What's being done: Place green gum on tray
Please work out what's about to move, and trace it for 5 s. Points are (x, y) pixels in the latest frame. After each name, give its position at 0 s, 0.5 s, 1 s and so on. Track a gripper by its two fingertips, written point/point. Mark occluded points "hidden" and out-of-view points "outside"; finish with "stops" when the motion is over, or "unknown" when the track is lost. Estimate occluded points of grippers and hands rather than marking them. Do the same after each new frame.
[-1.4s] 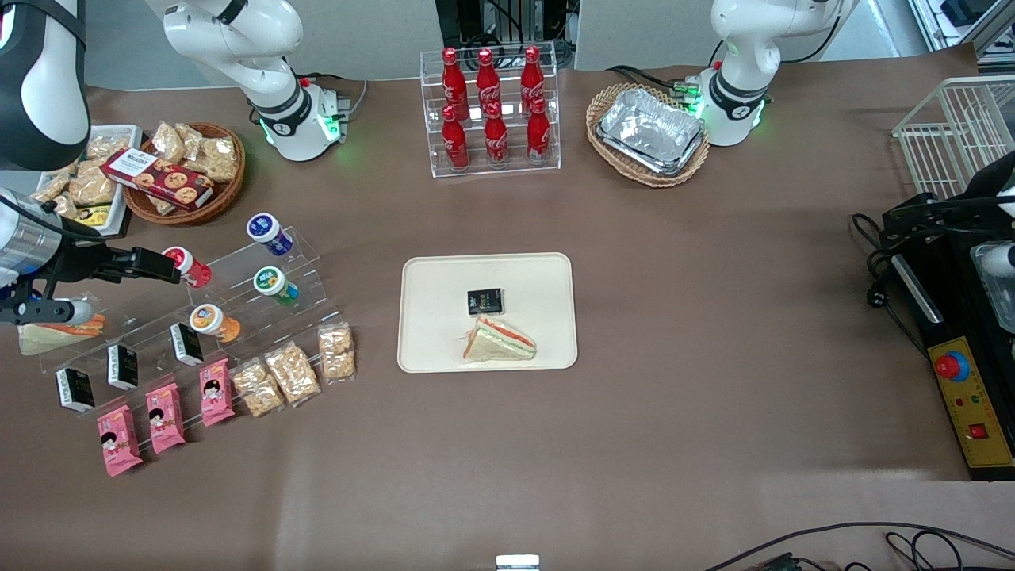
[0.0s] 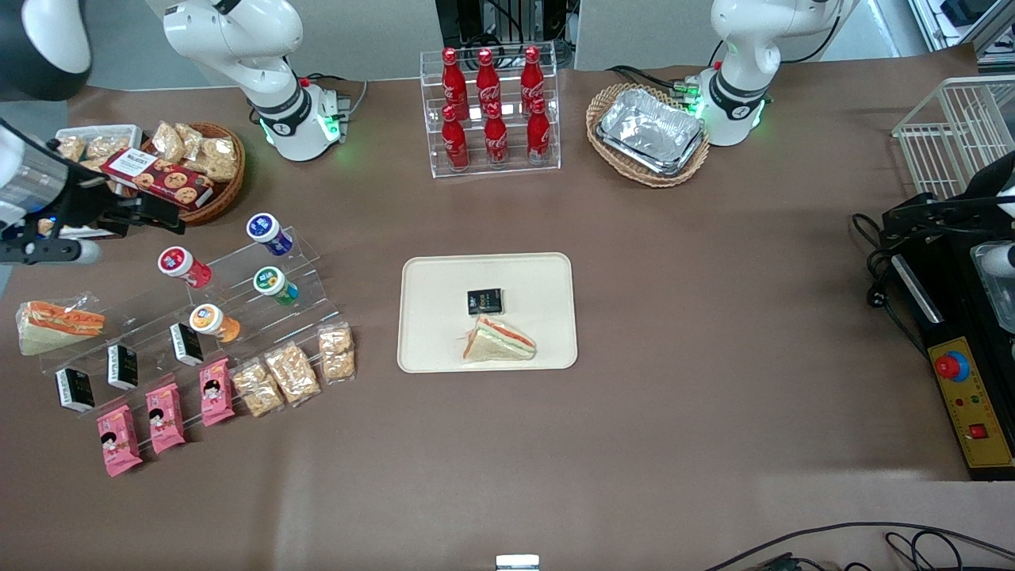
green gum bottle: (274, 285) (274, 285) (274, 285) (274, 285) (267, 288) (246, 289) (214, 263) (278, 237) (392, 261) (418, 287) (425, 287)
gripper: (132, 230)/(185, 229) (211, 250)/(258, 251) (242, 268)/(284, 270) (255, 284)/(295, 286) (256, 290)/(282, 290) (228, 291)/(255, 290) (187, 263)/(217, 261) (261, 231)/(292, 232) (380, 261)/(409, 264) (407, 286)/(432, 288) (411, 283)/(436, 285)

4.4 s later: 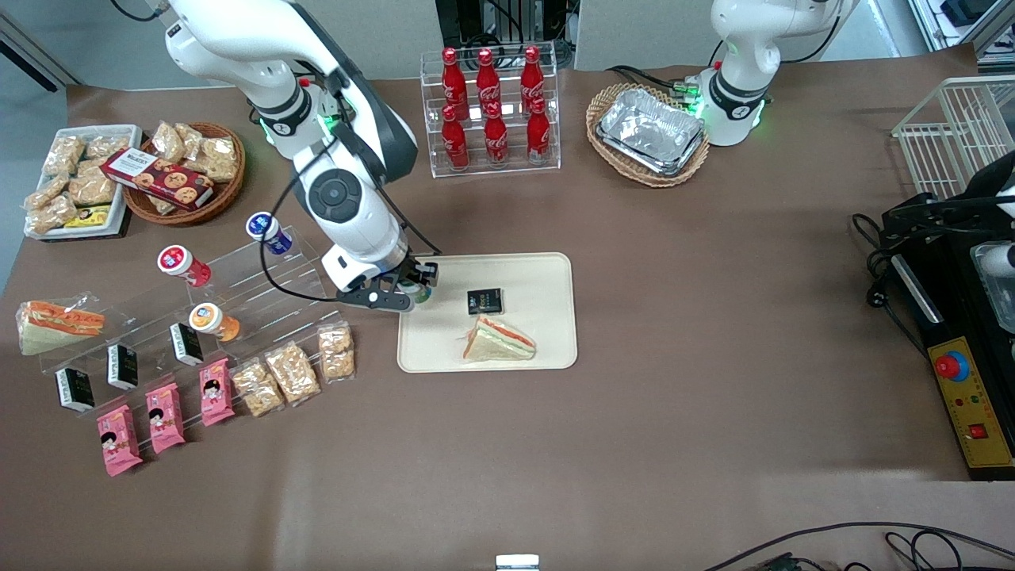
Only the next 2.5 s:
gripper: (402, 284)/(429, 287) (411, 283)/(435, 285) (417, 287)/(441, 289) (407, 292)/(444, 296) (329, 297)/(372, 303) (225, 274)/(274, 277)

